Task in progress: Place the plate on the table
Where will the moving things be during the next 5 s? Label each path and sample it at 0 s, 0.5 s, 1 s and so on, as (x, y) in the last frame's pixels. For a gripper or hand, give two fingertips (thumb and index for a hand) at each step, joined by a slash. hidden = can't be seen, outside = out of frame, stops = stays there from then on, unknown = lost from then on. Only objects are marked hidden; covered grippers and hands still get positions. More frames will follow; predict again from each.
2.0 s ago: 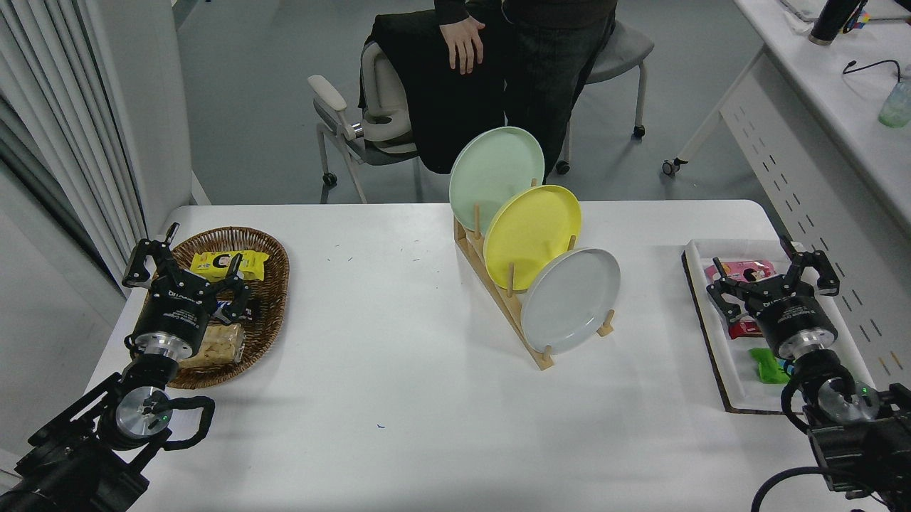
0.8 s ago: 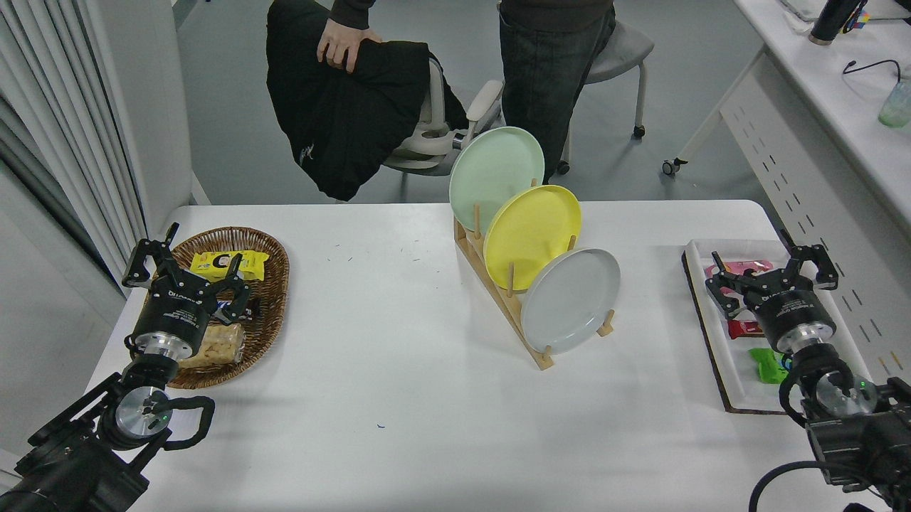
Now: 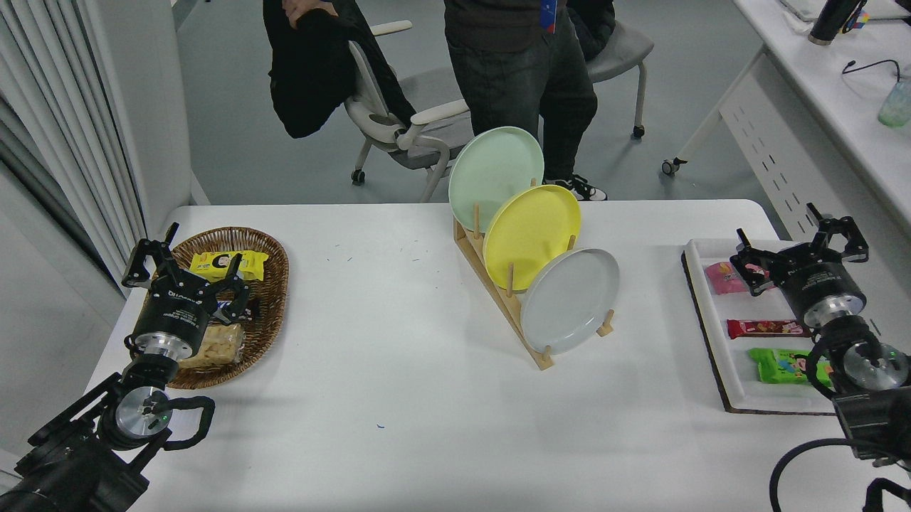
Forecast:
left hand: (336, 14)/(296, 26) (333, 9)/(299, 6) outside (414, 137)/(412, 151) (411, 137)/(416, 151) (409, 137)/(413, 151) (407, 144)/(409, 159) (406, 146)/(405, 164) (407, 145)/(407, 162) stops
right hand: outside outside outside outside outside (521, 74)/(528, 77) (520, 102)/(525, 110) (515, 116)/(521, 124) (510, 120)/(516, 125) (504, 119)/(511, 123) (501, 115)/(507, 120)
robot's right gripper: (813, 211)/(747, 233) (837, 217)/(773, 242) (810, 208)/(758, 248) (788, 199)/(754, 253) (801, 205)/(781, 264) (791, 220)/(783, 282) (780, 239)/(784, 301) (748, 243)/(756, 304) (718, 211)/(721, 273) (663, 204)/(664, 268) (620, 210)/(630, 272)

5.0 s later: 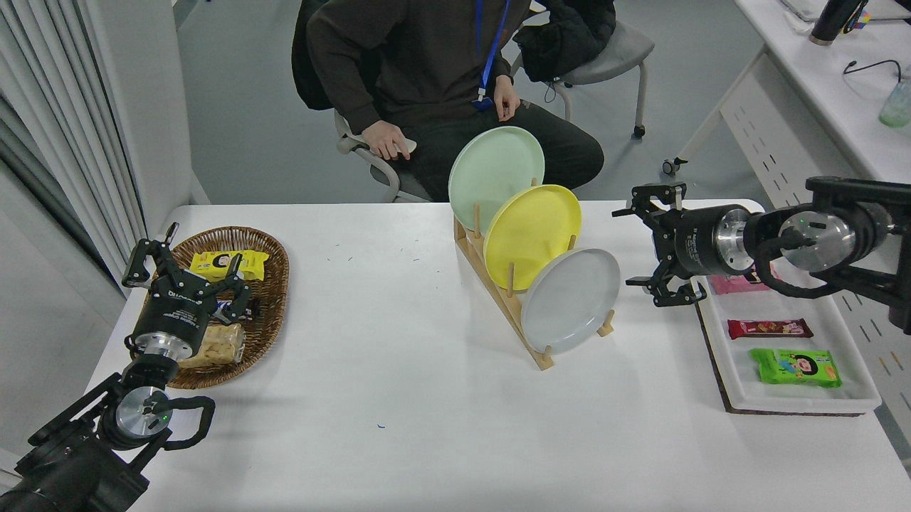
robot's right gripper: (619, 210)/(630, 272) (597, 219)/(612, 277) (572, 219)/(582, 279) (579, 210)/(589, 268) (575, 219)/(583, 266) (570, 222)/(572, 259) (569, 233)/(571, 263) (577, 235)/(579, 262) (582, 236)/(583, 258) (581, 235)/(582, 255) (577, 236)/(578, 253)

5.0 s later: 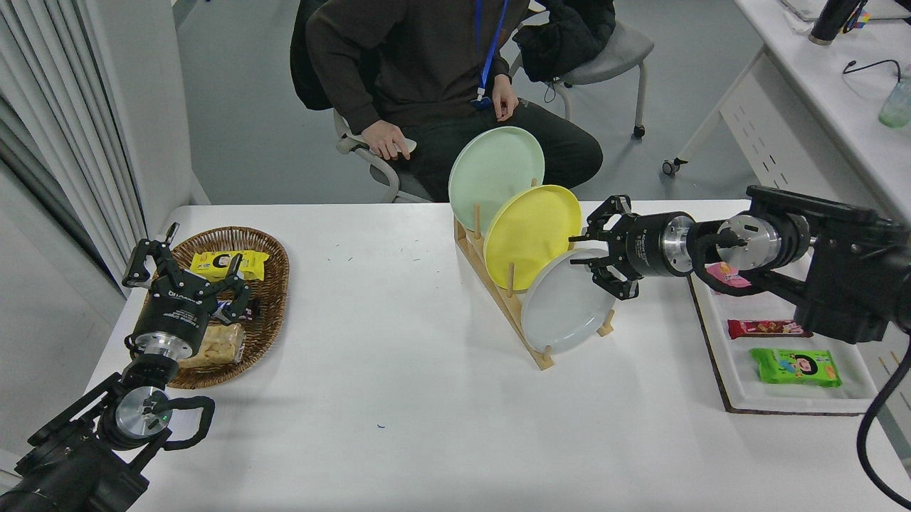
grey plate: (571, 300) (571, 300) (565, 301) (569, 289) (577, 250) (570, 229) (550, 245) (526, 262) (493, 279) (465, 335) (455, 389)
robot's right gripper: (577, 236)/(578, 253) (577, 242)/(577, 249) (576, 245)/(577, 248) (578, 231)/(578, 231) (590, 177)/(590, 177) (580, 160)/(580, 160) (561, 175)/(561, 175) (539, 190)/(539, 190) (514, 202)/(514, 202) (486, 257)/(486, 257) (477, 326)/(477, 326)

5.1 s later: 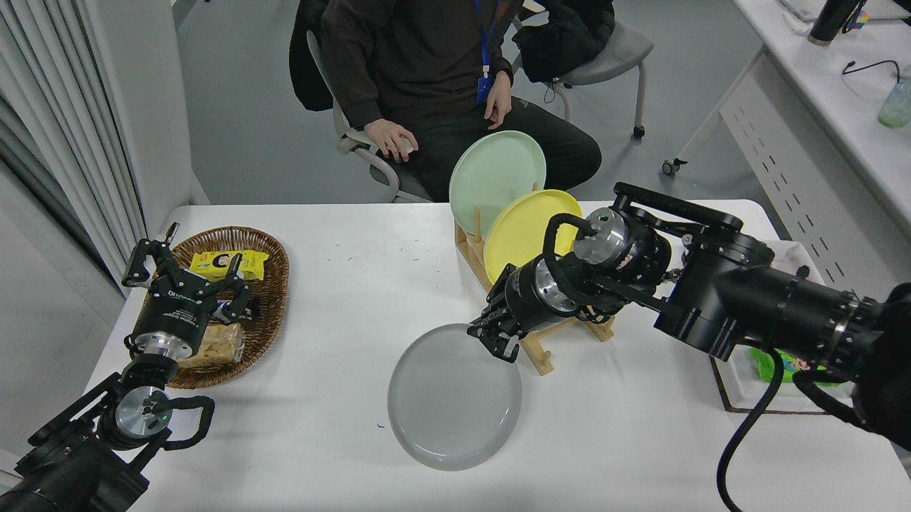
grey plate: (454, 397) (450, 393) (447, 405) (449, 417) (455, 425) (459, 429) stops
robot's right gripper: (479, 331)/(479, 331) (486, 341)/(486, 341) (488, 359)/(488, 359) (493, 373)/(493, 373) (499, 382)/(499, 382) (507, 370)/(490, 390) (488, 353)/(466, 386) (452, 331)/(434, 382) (457, 277)/(449, 336) (474, 205)/(462, 268) (499, 164)/(479, 227)

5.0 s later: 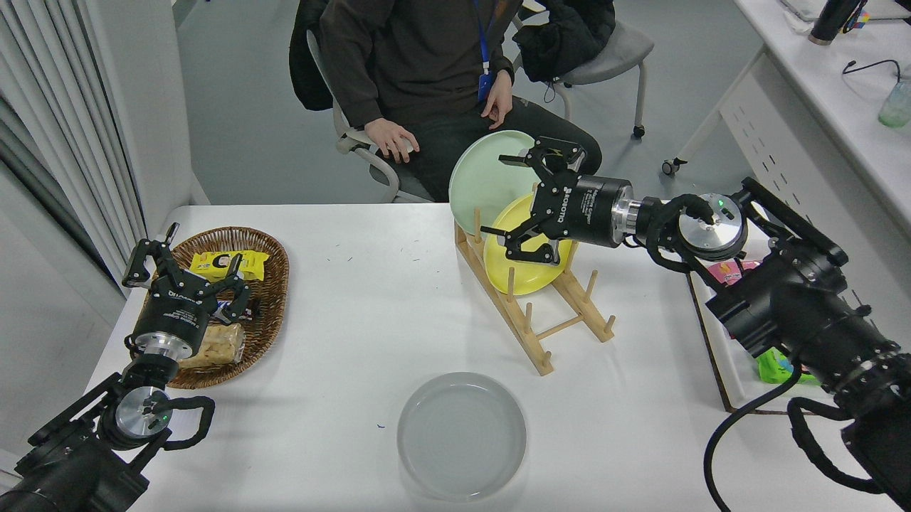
robot's right gripper: (500, 163)/(480, 226) (539, 112)/(513, 175) (604, 72)/(566, 135) (662, 71)/(615, 129) (708, 137)/(655, 182) (735, 193)/(681, 230) (771, 215)/(710, 242) (783, 232)/(720, 257) (786, 246)/(724, 269) (790, 246)/(727, 268) (790, 237)/(727, 260)

